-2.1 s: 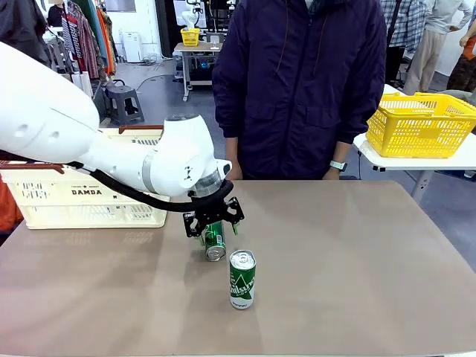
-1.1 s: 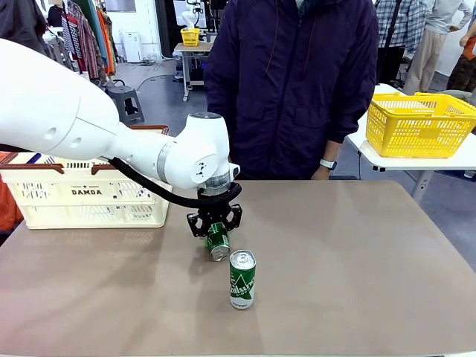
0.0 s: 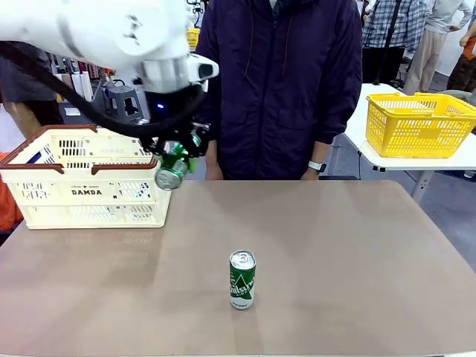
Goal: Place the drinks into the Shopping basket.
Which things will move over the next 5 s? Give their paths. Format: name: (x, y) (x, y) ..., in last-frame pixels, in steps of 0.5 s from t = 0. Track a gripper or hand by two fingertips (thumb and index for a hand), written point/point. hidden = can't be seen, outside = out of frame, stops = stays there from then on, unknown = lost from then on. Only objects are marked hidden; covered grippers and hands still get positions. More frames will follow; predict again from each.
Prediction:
green soda can: (177, 161) (175, 166) (133, 140) (51, 111) (61, 137) (72, 162) (84, 189) (95, 207) stops
hand on the left: (222, 186)/(216, 195) (213, 186)/(208, 195) (203, 185)/(200, 195) (202, 185)/(198, 196) (203, 185)/(199, 195) (204, 185)/(200, 195) (204, 185)/(200, 195) (204, 185)/(201, 195) (207, 185)/(203, 194) (211, 185)/(207, 195) (213, 185)/(209, 195)
hand on the right: (299, 184)/(303, 194) (296, 186)/(300, 195) (290, 187)/(294, 196) (288, 187)/(291, 196) (287, 187)/(291, 196) (287, 187)/(291, 196) (286, 187)/(290, 196) (286, 186)/(290, 196) (289, 186)/(293, 195) (293, 185)/(296, 195) (295, 185)/(299, 195)
robot's left gripper: (193, 171)/(169, 169) (197, 179)/(172, 177) (149, 141)/(124, 143) (67, 121)/(44, 119) (79, 156)/(59, 156) (85, 179)/(65, 179) (88, 180)/(66, 181) (92, 173)/(60, 175) (86, 142)/(53, 144) (89, 95)/(63, 117) outside/(7, 187)

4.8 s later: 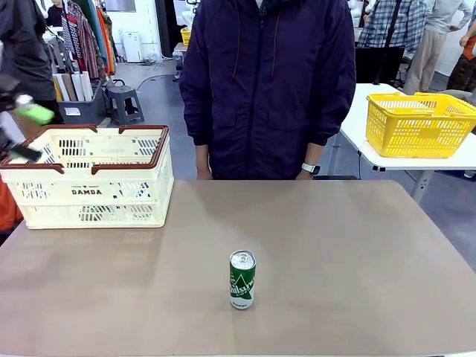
robot's left gripper: (43, 121)/(36, 156) outside outside outside (21, 166)/(22, 210) (213, 195)/(172, 219) (242, 210)/(196, 210) (250, 215)/(204, 214) (261, 239)/(215, 238) (262, 259)/(219, 259) (264, 268)/(222, 269)

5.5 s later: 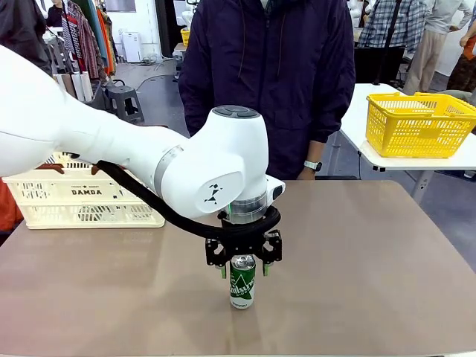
green soda can: (242, 280) (226, 268) (209, 257) (174, 237) (133, 215) (93, 193) (70, 170) (51, 147) (51, 151) (55, 156) (61, 161)
hand on the left: outside outside outside outside outside (209, 136)/(210, 149) (211, 154)/(210, 165) (214, 176)/(210, 186) (221, 181)/(216, 190) stops
hand on the right: (296, 183)/(300, 193) (297, 183)/(300, 193) (297, 183)/(301, 193) (297, 183)/(301, 193) (297, 183)/(301, 193) (297, 183)/(301, 193) (300, 181)/(304, 191) (304, 180)/(309, 189) (305, 181)/(309, 191) stops
robot's left gripper: (267, 272)/(227, 274) (256, 276)/(230, 277) (239, 264)/(212, 261) (144, 203)/(112, 192) (108, 208)/(75, 200) (115, 202)/(82, 194) (40, 106)/(12, 105) (50, 125)/(29, 127) (62, 158)/(42, 160) (61, 155)/(41, 157) (66, 154)/(47, 154)

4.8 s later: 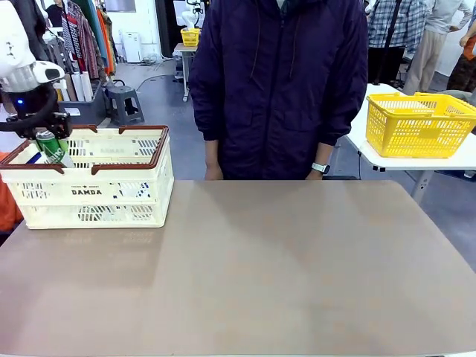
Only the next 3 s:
green soda can: (57, 153) (68, 172) (68, 173) (78, 183) stops
hand on the left: (223, 182)/(218, 192) (223, 181)/(218, 190) (214, 150)/(216, 161) (217, 177)/(213, 185) (223, 181)/(219, 190) (228, 184)/(223, 194) (226, 184)/(222, 193)
robot's left gripper: (63, 149)/(43, 149) (74, 167)/(55, 167) (74, 168)/(53, 168) (77, 159)/(46, 159) (80, 118)/(50, 131) (23, 134)/(21, 174) outside/(3, 208)

